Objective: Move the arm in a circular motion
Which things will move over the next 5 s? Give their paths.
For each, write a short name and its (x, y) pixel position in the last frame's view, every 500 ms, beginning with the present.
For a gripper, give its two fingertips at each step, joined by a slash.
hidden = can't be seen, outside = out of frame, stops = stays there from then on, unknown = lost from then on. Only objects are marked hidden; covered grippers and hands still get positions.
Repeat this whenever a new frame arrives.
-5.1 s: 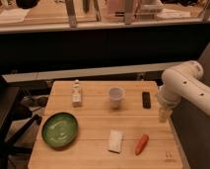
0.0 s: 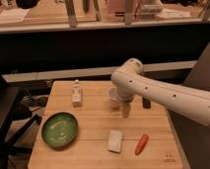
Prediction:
robot's right gripper: (126, 117)/(118, 95) (127, 117)/(120, 96) (128, 117)/(122, 96) (128, 118)/(122, 97) (129, 118)/(122, 97) (130, 119)/(123, 98) (132, 119)/(124, 98) (133, 114)/(127, 94) (144, 108)/(138, 89) (154, 111)/(149, 92) (154, 119)/(149, 98)

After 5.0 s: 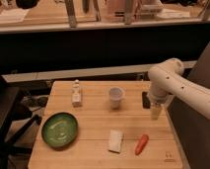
robot's right gripper: (154, 119)/(149, 98) (150, 120)/(145, 98) (147, 120)/(141, 98) (143, 120)/(137, 98) (140, 119)/(134, 98) (138, 118)/(131, 98) (137, 118)/(131, 98) (137, 118)/(131, 98) (136, 118)/(130, 98) (135, 119)/(130, 99) (135, 120)/(129, 100)

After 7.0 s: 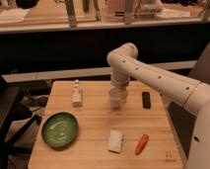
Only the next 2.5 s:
robot's right gripper: (124, 103)/(113, 86) (131, 96)/(122, 79) (140, 100)/(132, 81) (151, 106)/(142, 87) (154, 113)/(145, 93) (153, 119)/(145, 98)

